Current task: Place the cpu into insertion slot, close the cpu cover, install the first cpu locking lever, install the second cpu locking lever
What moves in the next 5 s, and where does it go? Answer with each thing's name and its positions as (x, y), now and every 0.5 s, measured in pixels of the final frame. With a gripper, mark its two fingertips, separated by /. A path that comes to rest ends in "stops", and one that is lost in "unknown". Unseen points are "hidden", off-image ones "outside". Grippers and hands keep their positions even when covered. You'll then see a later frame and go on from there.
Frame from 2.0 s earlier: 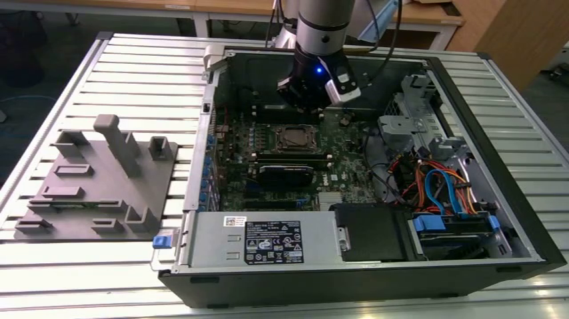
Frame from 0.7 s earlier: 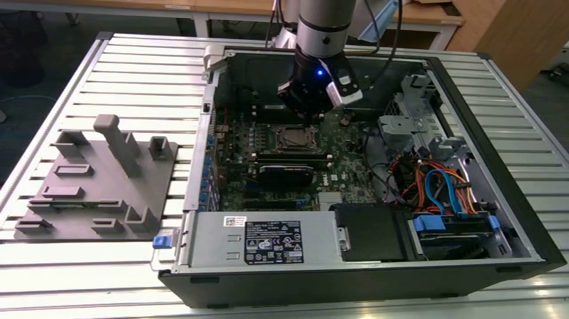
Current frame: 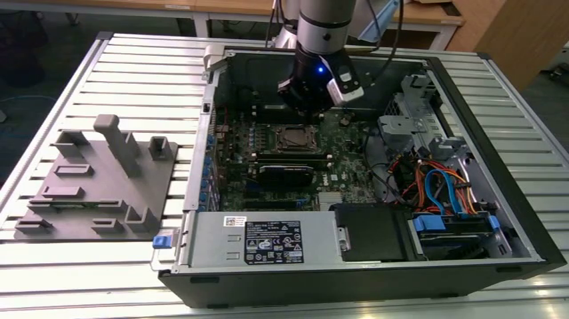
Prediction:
gripper: (305, 127)/(305, 127) (306, 127)/(306, 127) (306, 129)/(306, 129) (306, 132)/(306, 132) (307, 135)/(307, 135) (307, 138)/(307, 138) (307, 141)/(307, 141) (308, 142)/(308, 142) (308, 144)/(308, 144) (306, 145)/(306, 145) (302, 145)/(302, 145)

